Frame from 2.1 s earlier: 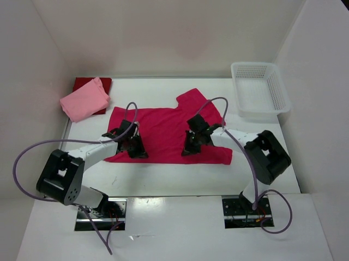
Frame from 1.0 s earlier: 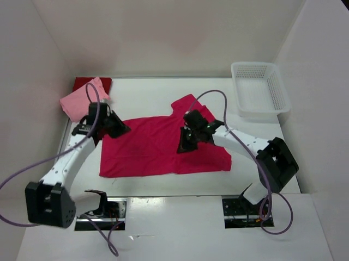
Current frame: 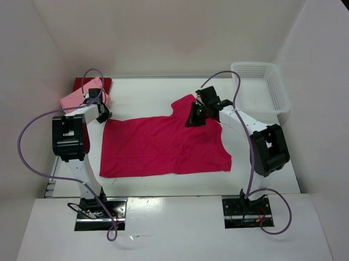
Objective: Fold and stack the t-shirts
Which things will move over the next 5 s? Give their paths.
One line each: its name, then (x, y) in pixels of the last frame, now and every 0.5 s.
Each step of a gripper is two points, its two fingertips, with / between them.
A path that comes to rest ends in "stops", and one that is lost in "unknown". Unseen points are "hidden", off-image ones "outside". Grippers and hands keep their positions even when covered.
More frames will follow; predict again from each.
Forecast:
crimson t-shirt: (168, 142) (168, 142) (168, 142) (168, 142) (168, 142) (168, 141) (167, 144) (166, 148) (167, 151) stops
robot's left gripper: (105, 120)/(108, 118) (107, 118)/(107, 118) (107, 113)/(107, 113) (108, 114)/(108, 114) (108, 114)/(108, 114) (110, 113)/(110, 113) (105, 114)/(105, 114) (102, 128)/(102, 128) (100, 130)/(100, 130) (92, 136)/(92, 135) (100, 138)/(104, 134)
robot's right gripper: (186, 125)/(186, 125) (193, 102)/(198, 104) (191, 89)/(197, 91) (188, 93)/(192, 94) (189, 95)/(189, 95) (205, 88)/(205, 88) (210, 108)/(210, 108) (222, 131)/(222, 131) (227, 145)/(227, 145) (206, 140)/(206, 140) (189, 136)/(195, 137)

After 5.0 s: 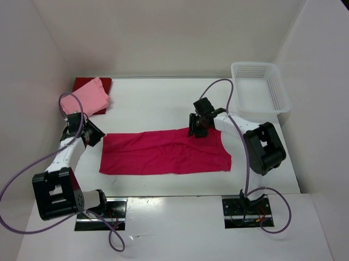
robot's left gripper: (100, 138)/(104, 134) (104, 139)/(106, 136) (106, 131)/(106, 131) (105, 125)/(105, 125) (118, 126)/(121, 124) (109, 131)/(114, 127) (106, 137)/(111, 133) (111, 133)/(111, 133) (104, 131)/(104, 131) (96, 122)/(106, 111) (121, 134)/(123, 132)
robot's right gripper: (189, 136)/(195, 137) (191, 136)/(193, 136) (192, 141)/(192, 141) (188, 163)/(192, 164) (188, 153)/(188, 153) (191, 157)/(193, 158) (208, 126)/(214, 129) (213, 127)/(215, 128) (221, 126)/(223, 127) (221, 119)/(222, 120) (182, 145)/(187, 145)

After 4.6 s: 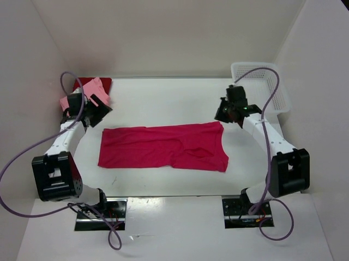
robot's left gripper: (102, 118)/(111, 110) (121, 137)/(123, 136) (122, 137)/(124, 135) (122, 137)/(125, 135) (122, 135)/(125, 133) (127, 135)/(131, 132) (133, 133)/(137, 130) (133, 135)/(137, 132) (131, 135)/(135, 132) (126, 127)/(129, 125) (115, 138)/(118, 135)
robot's right gripper: (215, 118)/(215, 118) (181, 147)/(187, 147) (185, 146)/(190, 146) (187, 148)/(187, 148) (179, 154)/(183, 154) (198, 140)/(198, 140) (207, 147)/(212, 149) (210, 155)/(210, 155) (215, 158)/(215, 158) (208, 147)/(208, 147) (202, 139)/(202, 139)

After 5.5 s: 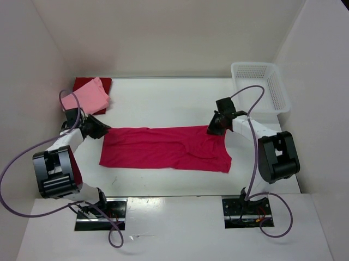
crimson t-shirt: (166, 148) (162, 143) (157, 123) (156, 122) (157, 122) (160, 126) (174, 139) (173, 137) (165, 128) (164, 126) (164, 126)
robot's left gripper: (109, 130)/(111, 128) (131, 120)/(131, 120) (143, 127)/(144, 127) (127, 120)/(139, 113) (123, 126)/(125, 125) (130, 120)/(132, 119) (152, 115)/(161, 112) (170, 102)/(170, 102) (154, 94)/(154, 94) (137, 116)/(147, 110) (132, 161)/(139, 156)
robot's right gripper: (207, 133)/(207, 133) (195, 128)/(195, 128) (182, 92)/(183, 92) (160, 121)/(160, 121) (151, 148)/(159, 151) (165, 156)/(165, 156) (193, 151)/(198, 153) (195, 148)/(199, 150) (197, 148)/(202, 150) (188, 152)/(189, 152) (179, 164)/(187, 166)

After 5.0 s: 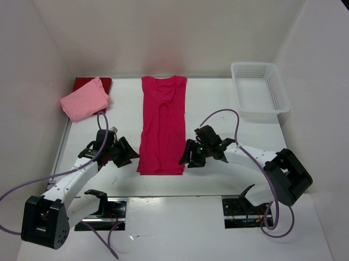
crimson t-shirt: (164, 126) (164, 126) (164, 126) (165, 128) (165, 114) (166, 111) stops
robot's left gripper: (132, 161)/(139, 156) (134, 170)/(141, 165) (140, 169)/(140, 169) (146, 166)/(146, 166) (144, 125)/(144, 125) (146, 116)/(146, 116) (139, 103)/(144, 99) (158, 134)/(161, 132) (154, 140)/(158, 138) (150, 137)/(155, 134) (151, 132)/(156, 129)
robot's right gripper: (179, 164)/(187, 166) (178, 168)/(185, 170) (181, 170)/(181, 170) (184, 171)/(184, 171) (186, 125)/(186, 125) (183, 111)/(183, 111) (183, 108)/(188, 110) (173, 119)/(173, 119) (172, 119)/(172, 119) (172, 99)/(172, 99) (171, 115)/(171, 115)

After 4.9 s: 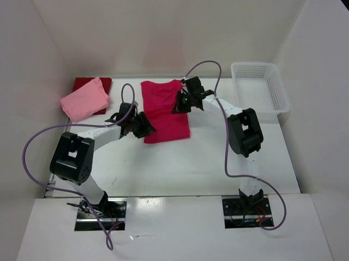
crimson t-shirt: (166, 111) (166, 111) (166, 112) (166, 113) (166, 113) (166, 116) (171, 132) (172, 128) (175, 125) (174, 125) (173, 127)
robot's left gripper: (151, 133)/(156, 130) (153, 114)/(154, 113) (147, 103)/(150, 100) (138, 132)/(144, 127) (145, 142)/(148, 140) (147, 143)/(147, 143) (143, 146)/(143, 146) (152, 108)/(152, 108) (145, 106)/(152, 100) (158, 128)/(163, 125) (152, 140)/(156, 137)
robot's right gripper: (172, 113)/(172, 113) (175, 132)/(175, 132) (176, 134)/(176, 134) (185, 127)/(191, 129) (188, 137)/(195, 141) (191, 140)/(191, 140) (192, 150)/(192, 150) (194, 114)/(194, 114) (196, 106)/(199, 108) (175, 114)/(175, 114) (167, 116)/(167, 116)

